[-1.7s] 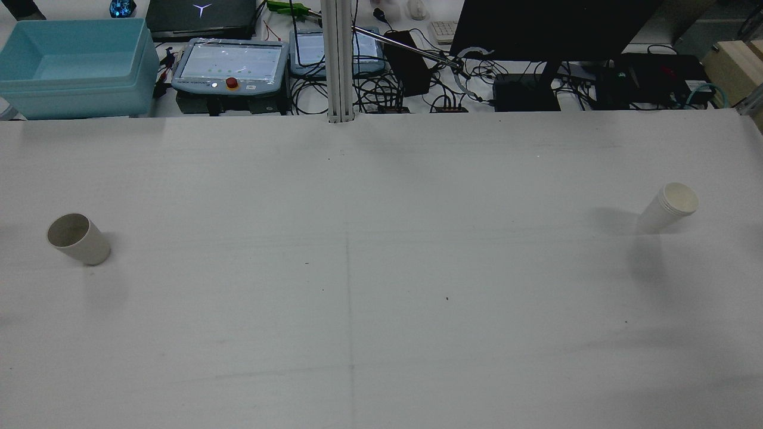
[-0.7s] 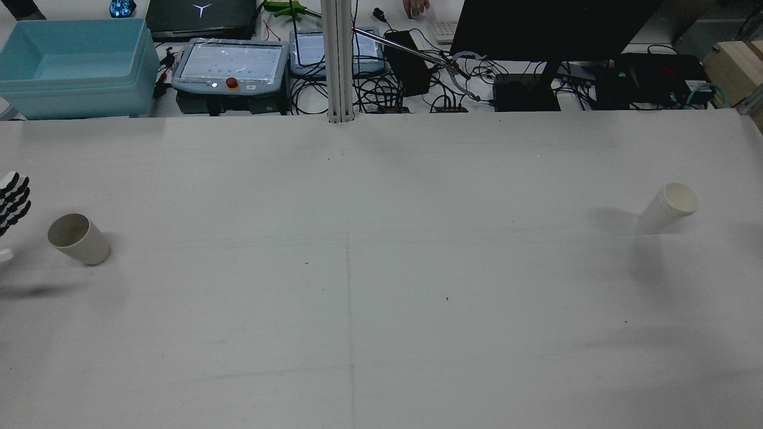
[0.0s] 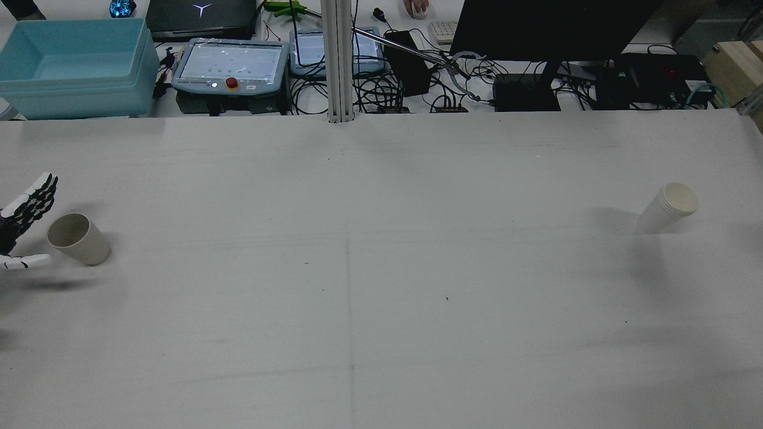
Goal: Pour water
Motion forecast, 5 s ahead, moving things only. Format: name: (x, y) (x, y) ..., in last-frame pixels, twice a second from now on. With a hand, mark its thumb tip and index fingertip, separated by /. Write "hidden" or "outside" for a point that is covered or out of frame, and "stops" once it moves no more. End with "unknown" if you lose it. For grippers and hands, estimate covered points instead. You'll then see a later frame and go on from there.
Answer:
beige cup: (79, 238) (79, 238) (83, 238) (94, 234) (104, 226) (102, 212) (99, 198) (99, 179) (107, 161) (131, 171) (134, 173)
left robot hand: (50, 259)/(51, 174) (66, 258)/(64, 177) (86, 255)/(84, 178) (111, 249)/(114, 183) (119, 235)/(130, 198) (116, 216)/(117, 187) (112, 197)/(104, 177) (113, 174)/(97, 158) (122, 154)/(103, 140) (147, 165)/(129, 150) (151, 167)/(133, 153)
right robot hand: outside outside outside outside outside outside outside outside (756, 218)/(740, 164) (716, 226)/(715, 159) (685, 234)/(683, 166)

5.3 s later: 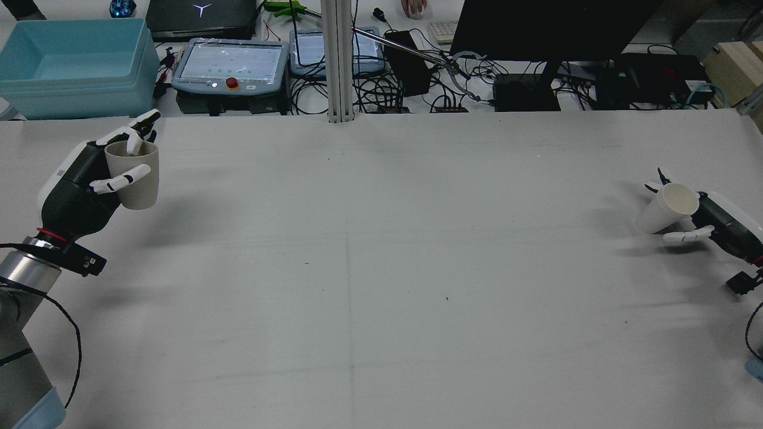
beige cup: (134, 174) (143, 172) (152, 170) (174, 164) (240, 145) (291, 137) (319, 145) (318, 137) (266, 150) (163, 196) (109, 189)
white paper cup stack: (668, 207) (690, 156) (712, 105) (728, 66) hidden hidden (401, 0) (400, 28) (510, 56) (731, 46) hidden
left robot hand: (149, 168)/(132, 154) (159, 166)/(142, 151) (169, 164)/(151, 149) (192, 158)/(174, 142) (260, 142)/(241, 124) (313, 136)/(293, 115) (342, 146)/(321, 123) (342, 137)/(320, 115) (287, 149)/(266, 129) (179, 195)/(162, 178) (125, 188)/(108, 173)
right robot hand: (663, 238)/(658, 168) (676, 180)/(673, 127) (690, 121)/(687, 85) (700, 76)/(699, 54) outside outside (405, 31)/(384, 0) (407, 67)/(387, 13) (507, 92)/(494, 31) (703, 62)/(700, 36) outside

